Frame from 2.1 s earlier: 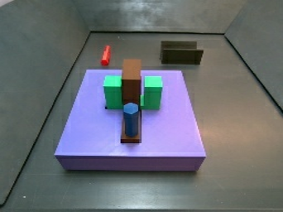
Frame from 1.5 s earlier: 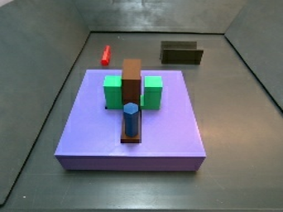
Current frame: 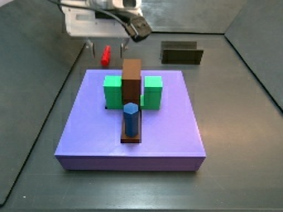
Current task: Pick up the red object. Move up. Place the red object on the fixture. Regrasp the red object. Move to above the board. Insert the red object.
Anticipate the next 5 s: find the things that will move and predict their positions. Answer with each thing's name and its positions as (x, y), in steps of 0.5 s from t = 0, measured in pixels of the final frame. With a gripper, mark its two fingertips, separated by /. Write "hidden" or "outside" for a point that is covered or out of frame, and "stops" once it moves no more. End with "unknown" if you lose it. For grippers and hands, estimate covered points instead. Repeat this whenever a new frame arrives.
red peg: (106, 55) (106, 55) (106, 55) (107, 56) (107, 56) (108, 56) (109, 57) (113, 49) (117, 40) (124, 35) (136, 33)
gripper: (121, 57)/(94, 56) (122, 63)/(95, 63) (121, 62)/(95, 62) (115, 62)/(98, 62) (112, 62)/(100, 62) (114, 61)/(102, 61) (115, 62)/(103, 62) (114, 47)/(101, 47) (121, 44)/(109, 44) (130, 37)/(117, 37) (144, 33)/(131, 34)

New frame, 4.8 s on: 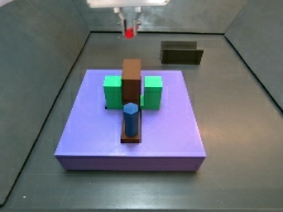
red peg: (129, 33) (147, 34) (159, 33) (167, 31) (179, 32) (189, 36) (197, 40) (195, 44) (188, 45) (186, 45) (186, 45)
gripper: (138, 34)/(125, 34) (154, 35)/(140, 35) (167, 33)/(154, 35) (175, 29)/(162, 31) (187, 31)/(173, 34) (198, 32)/(184, 35) (207, 38)/(194, 41) (205, 41)/(192, 44) (196, 41)/(183, 44) (196, 43)/(183, 46) (197, 44)/(184, 47)

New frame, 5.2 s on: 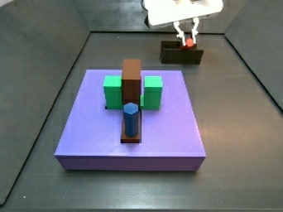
gripper: (195, 43)/(182, 46) (193, 43)/(181, 46) (201, 41)/(173, 48) (201, 42)/(173, 48) (204, 30)/(175, 37) (207, 21)/(177, 25) (206, 18)/(177, 20) (210, 17)/(181, 17) (212, 20)/(184, 20) (210, 29)/(182, 28) (207, 38)/(180, 37)

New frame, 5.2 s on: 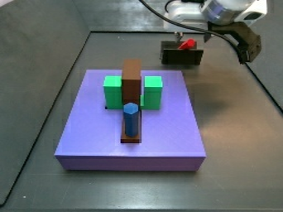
red peg: (186, 46) (186, 46) (186, 46) (186, 46) (185, 45) (184, 44) (183, 44) (186, 20) (188, 0) hidden hidden
gripper: (205, 40)/(178, 40) (201, 44)/(174, 45) (198, 45)/(171, 47) (197, 47)/(170, 49) (189, 47)/(177, 48) (191, 47)/(178, 48) (191, 45)/(179, 46) (192, 39)/(180, 40) outside outside outside

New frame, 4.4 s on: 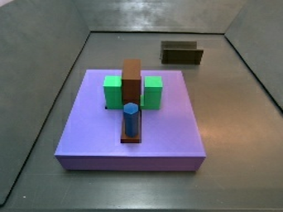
red peg: hidden hidden hidden hidden (146, 1) (145, 19) (142, 37) (137, 49) (132, 52) stops
gripper: outside outside outside outside outside (155, 7)/(133, 7) (149, 34)/(130, 33) (148, 47)/(129, 45) (138, 48)/(120, 46) stops

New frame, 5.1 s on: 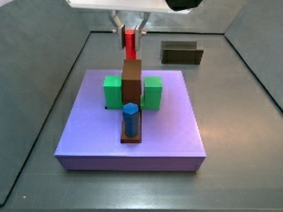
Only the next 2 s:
red peg: (131, 53) (130, 53) (130, 54) (133, 58) (132, 69)
gripper: (139, 48)/(120, 47) (138, 49)/(120, 48) (139, 50)/(120, 49) (142, 54)/(124, 53) (141, 67)/(124, 66)

